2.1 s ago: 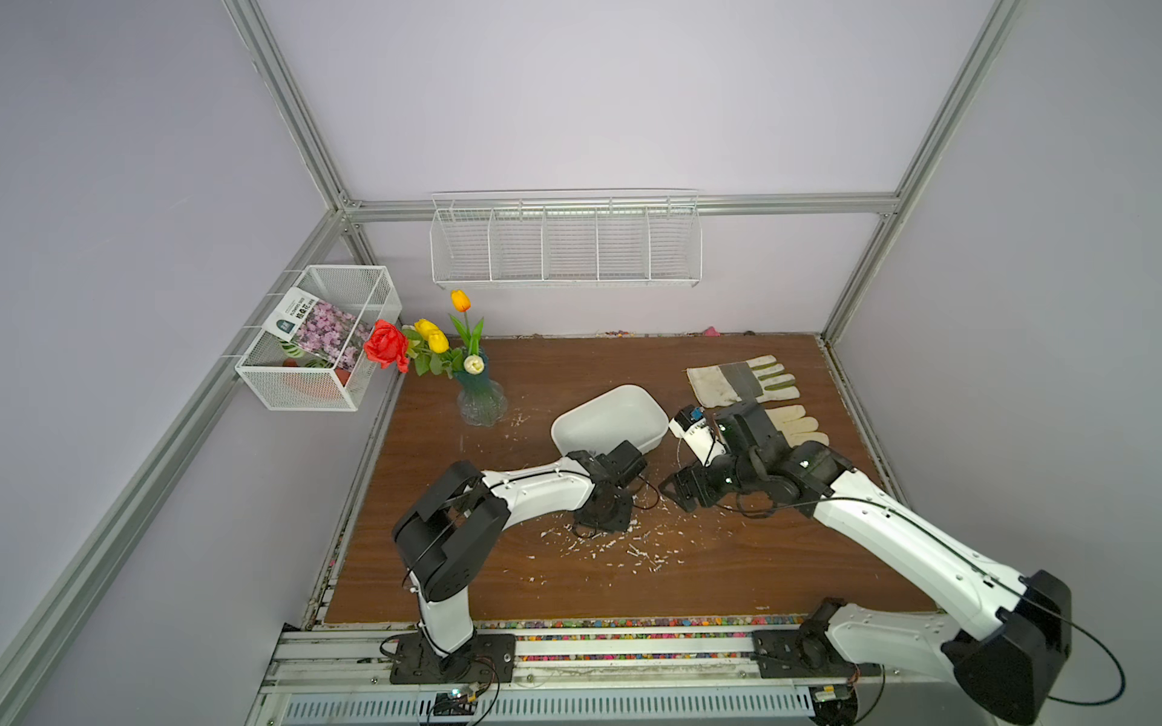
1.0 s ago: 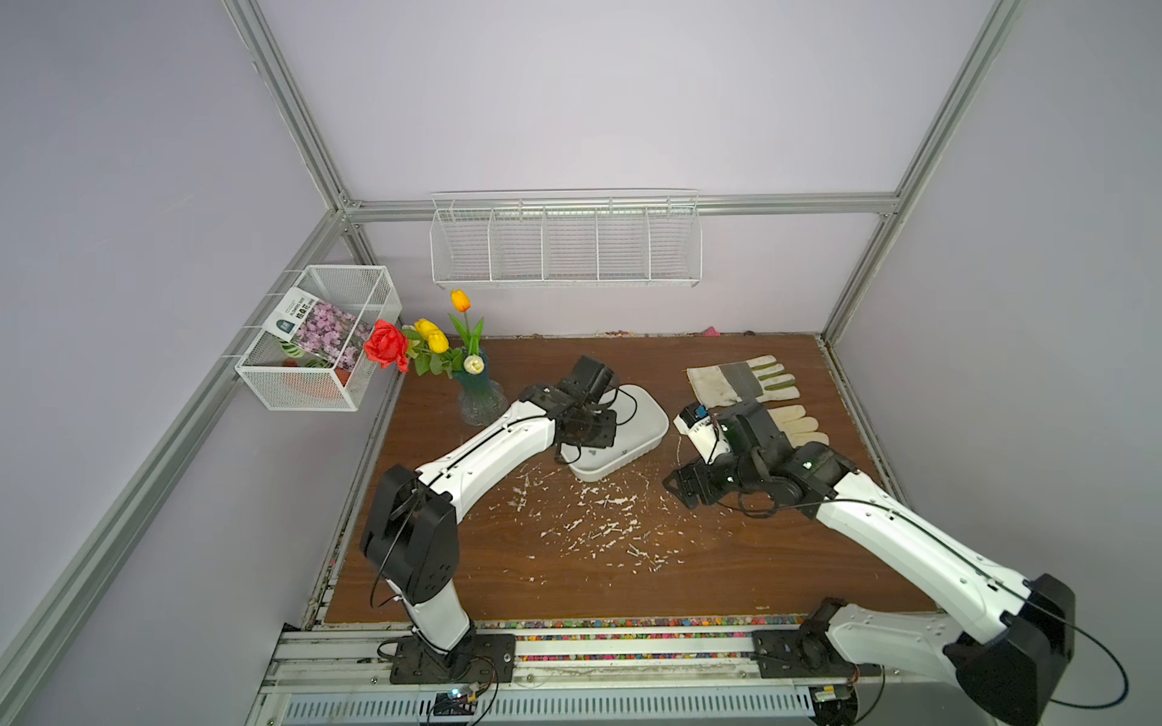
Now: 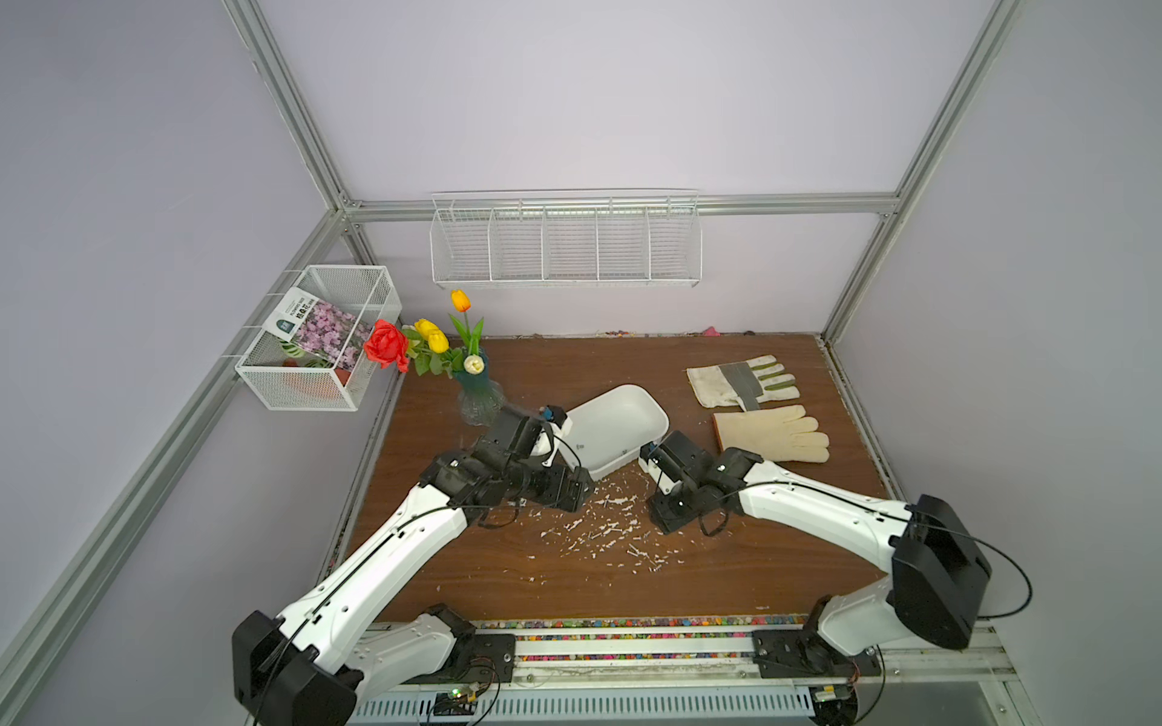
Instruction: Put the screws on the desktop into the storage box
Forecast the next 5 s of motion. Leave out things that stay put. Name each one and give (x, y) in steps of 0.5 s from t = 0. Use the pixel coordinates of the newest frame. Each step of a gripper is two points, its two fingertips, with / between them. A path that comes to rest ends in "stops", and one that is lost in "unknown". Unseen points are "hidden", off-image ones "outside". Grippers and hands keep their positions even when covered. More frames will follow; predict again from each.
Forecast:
small silver screw: (637, 528) hidden hidden hidden hidden hidden hidden hidden (586, 448) hidden hidden
left gripper: (594, 485)/(588, 495) (597, 492)/(592, 503) (601, 499)/(596, 510) (601, 499)/(596, 510) (601, 499)/(596, 510) (601, 499)/(596, 510) (601, 499)/(596, 510) (602, 501)/(597, 512) (601, 509)/(595, 520) stops
right gripper: (646, 506)/(652, 517) (640, 515)/(646, 525) (634, 523)/(641, 532) (634, 525)/(639, 532) (635, 526)/(639, 532) (635, 523)/(639, 529) (624, 487)/(628, 492) (613, 446)/(617, 453) (634, 455)/(639, 466) (653, 471)/(659, 482) (661, 477)/(666, 488)

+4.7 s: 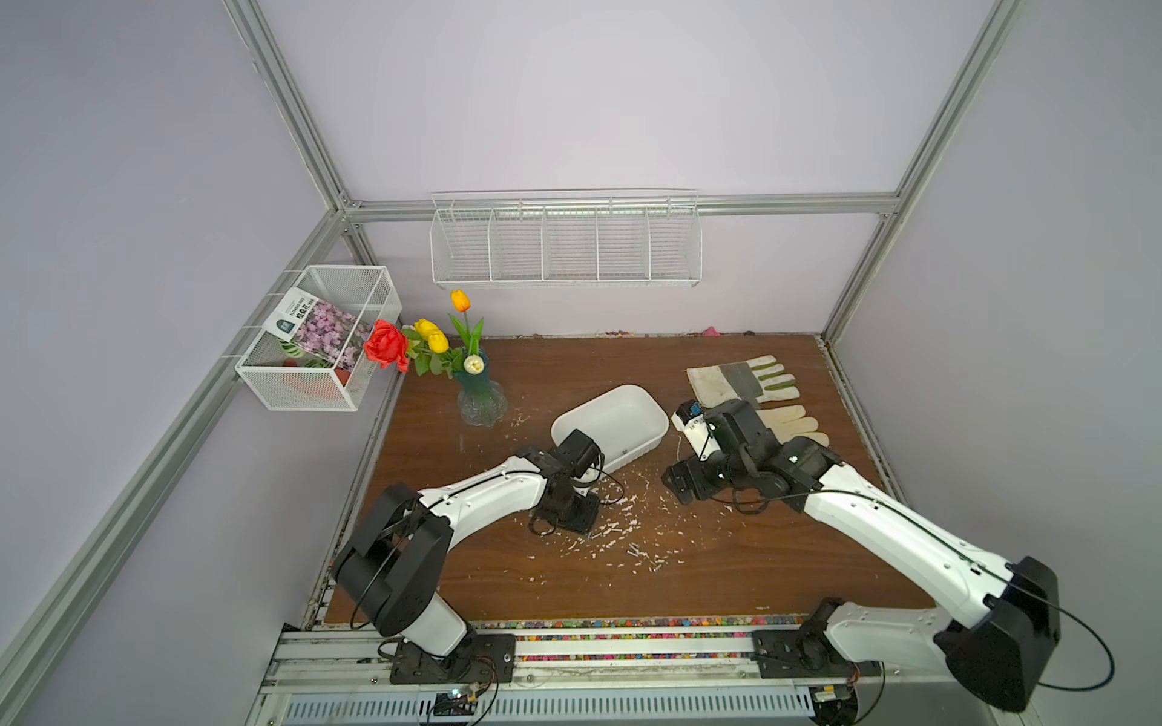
left gripper: (597, 515)/(592, 526) (597, 519)/(592, 528) (597, 519)/(592, 530) (597, 520)/(592, 530) (597, 522)/(592, 530) (596, 524)/(592, 531) (594, 526)/(592, 532) (598, 512)/(596, 518) (598, 460)/(596, 467) (593, 431)/(590, 441) (587, 466)/(583, 477)
right gripper: (661, 477)/(666, 488) (661, 477)/(666, 488) (661, 477)/(666, 488) (661, 477)/(666, 488) (661, 477)/(666, 488) (661, 477)/(666, 488) (661, 477)/(666, 488) (661, 477)/(666, 488) (661, 477)/(666, 488) (653, 486)/(659, 497) (640, 509)/(646, 519)

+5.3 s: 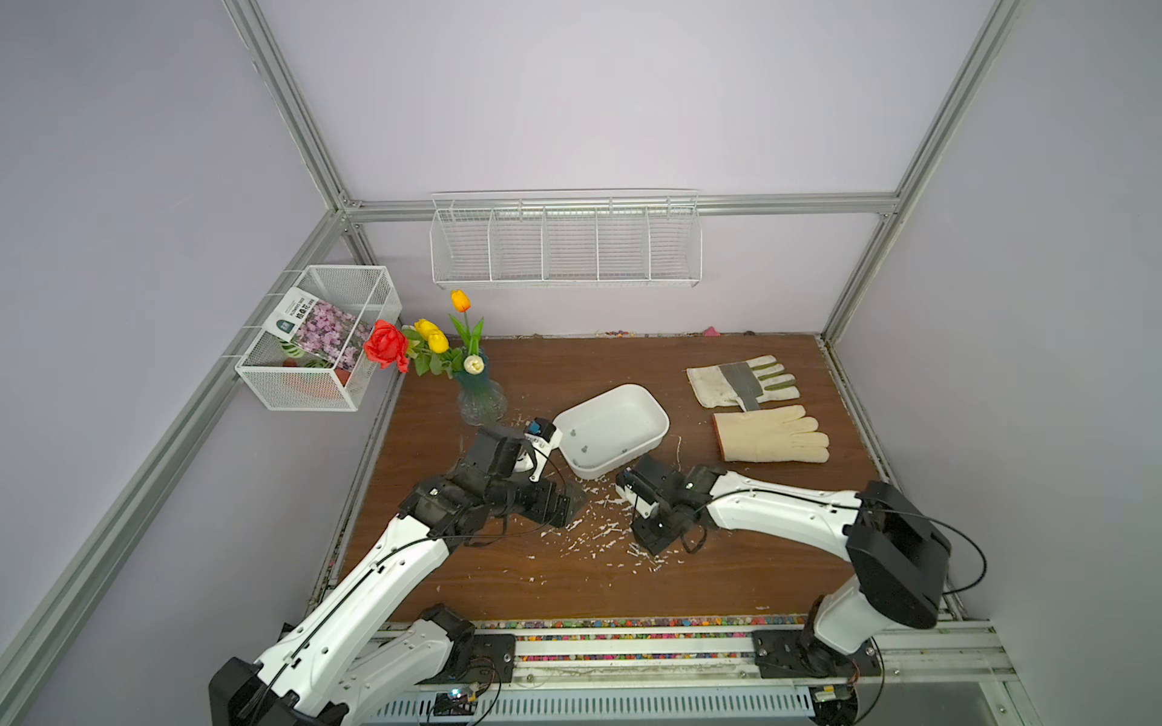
left gripper: (583, 501)/(577, 512) (586, 501)/(580, 512) (588, 501)/(582, 512) (589, 501)/(584, 512) (592, 501)/(586, 512) (592, 501)/(586, 512) (592, 501)/(586, 512) (593, 501)/(588, 512) (597, 499)/(591, 510) (602, 499)/(596, 510) (607, 503)/(602, 514)
right gripper: (632, 526)/(639, 535) (623, 529)/(630, 538) (621, 531)/(628, 540) (621, 534)/(628, 542) (621, 535)/(628, 543) (622, 537)/(628, 543) (624, 539)/(628, 544) (625, 536)/(628, 542) (623, 489)/(627, 494) (615, 450)/(621, 458) (649, 454)/(654, 465)

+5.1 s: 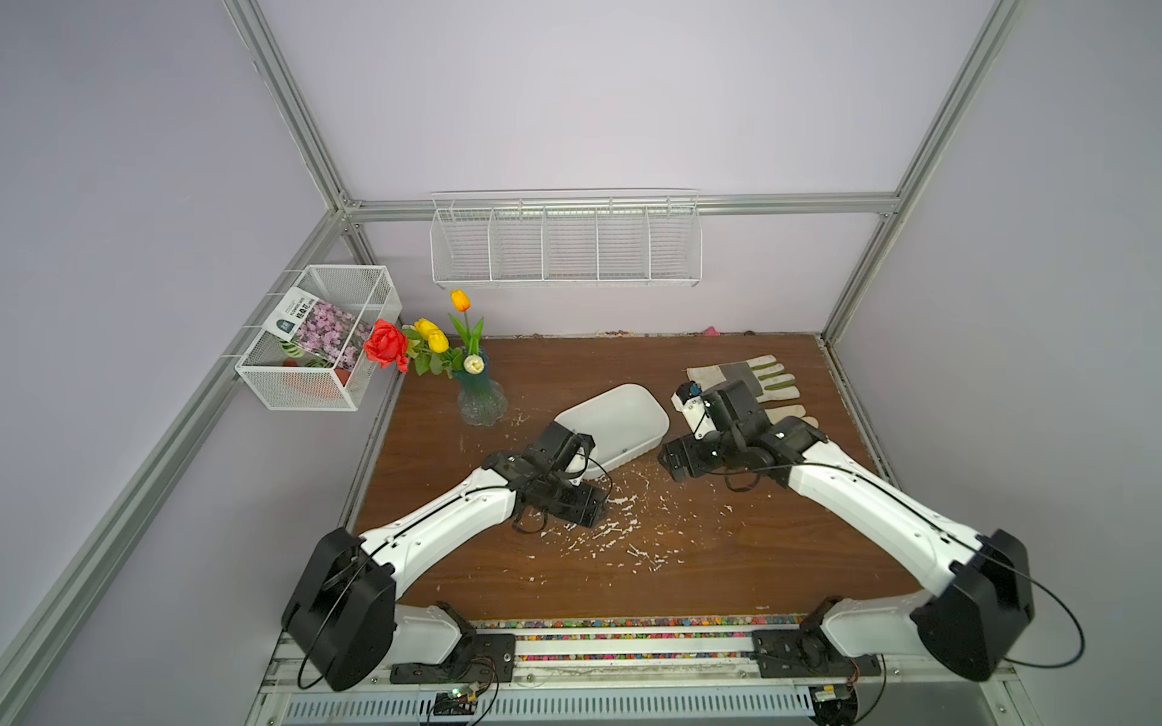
left gripper: (608, 505)/(603, 515) (607, 517)/(600, 528) (608, 527)/(601, 536) (608, 530)/(603, 537) (606, 532)/(603, 537) (608, 529)/(604, 535) (612, 475)/(608, 482) (610, 440)/(605, 449) (601, 464)/(594, 475) (598, 488)/(591, 498) (602, 493)/(594, 503)
right gripper: (657, 457)/(663, 468) (668, 459)/(674, 470) (668, 459)/(674, 470) (668, 459)/(674, 470) (668, 459)/(674, 470) (669, 459)/(674, 470) (670, 459)/(675, 470) (664, 470)/(669, 481) (648, 499)/(653, 510) (634, 522)/(641, 532) (628, 533)/(635, 542)

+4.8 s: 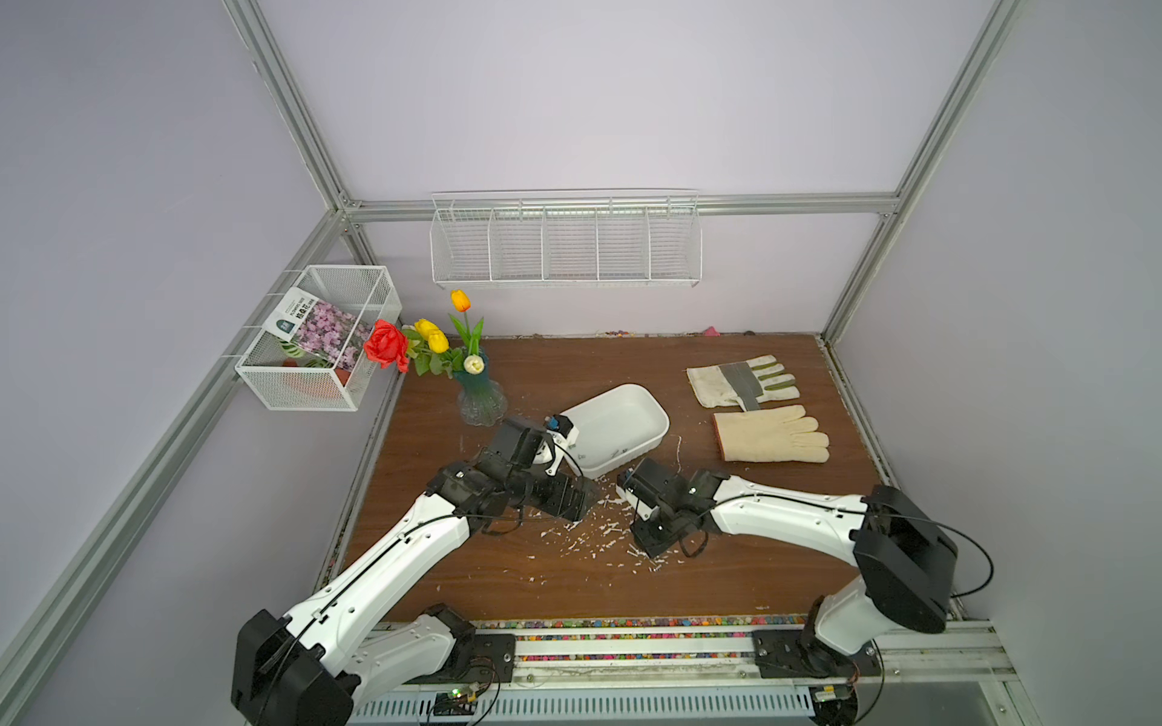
left gripper: (601, 492)/(594, 503) (602, 493)/(595, 504) (603, 494)/(596, 505) (603, 494)/(596, 505) (603, 494)/(596, 505) (603, 494)/(596, 505) (604, 494)/(597, 505) (606, 495)/(599, 506) (620, 510)/(612, 521) (629, 518)/(621, 529) (629, 522)/(621, 531)
right gripper: (630, 530)/(637, 539) (626, 536)/(633, 545) (623, 538)/(631, 548) (623, 540)/(629, 548) (623, 541)/(628, 548) (623, 544)/(626, 550) (631, 532)/(635, 537) (630, 466)/(635, 472) (640, 442)/(646, 451) (669, 468)/(674, 479) (677, 476)/(683, 487)

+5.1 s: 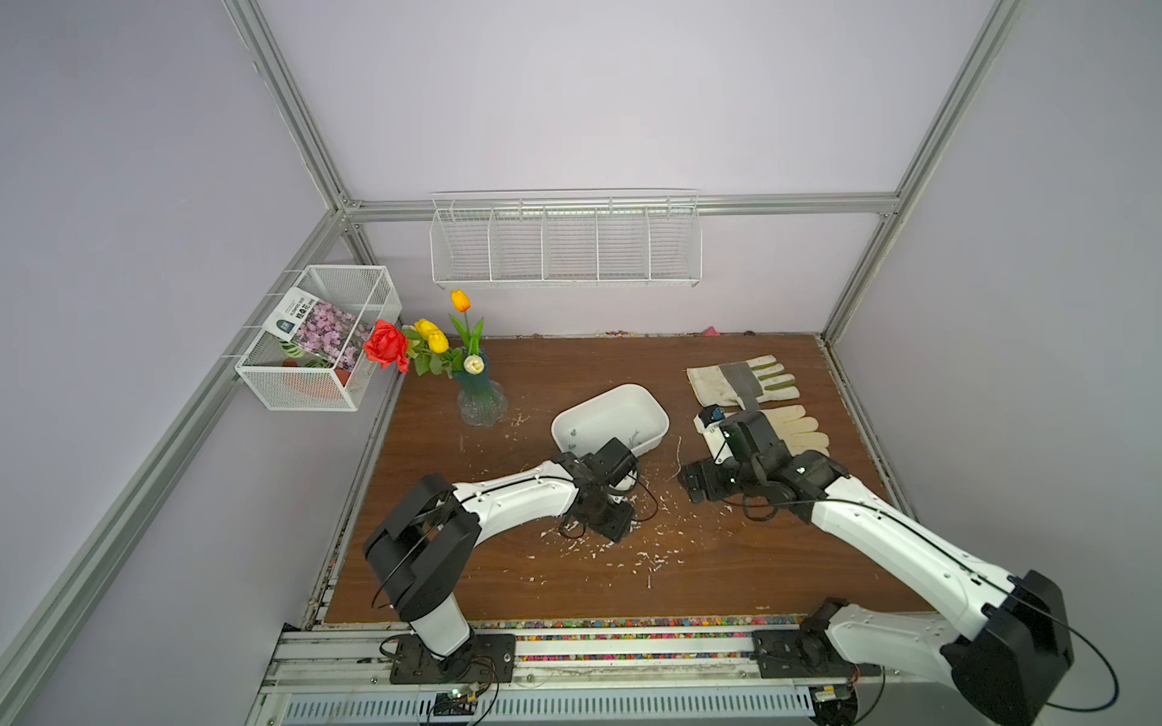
left gripper: (628, 523)/(621, 532) (628, 525)/(621, 534) (630, 525)/(623, 532) (630, 526)/(623, 534) (628, 528)/(623, 534) (628, 528)/(625, 534) (625, 523)/(621, 529) (615, 498)/(611, 503) (607, 447)/(601, 453) (599, 468)/(592, 478) (594, 492)/(587, 503)
right gripper: (677, 476)/(683, 486) (675, 476)/(681, 486) (675, 476)/(681, 486) (675, 476)/(681, 486) (675, 476)/(681, 486) (675, 476)/(681, 486) (673, 477)/(679, 488) (664, 484)/(669, 494) (660, 491)/(665, 502) (653, 516)/(659, 527) (646, 543)/(653, 552)

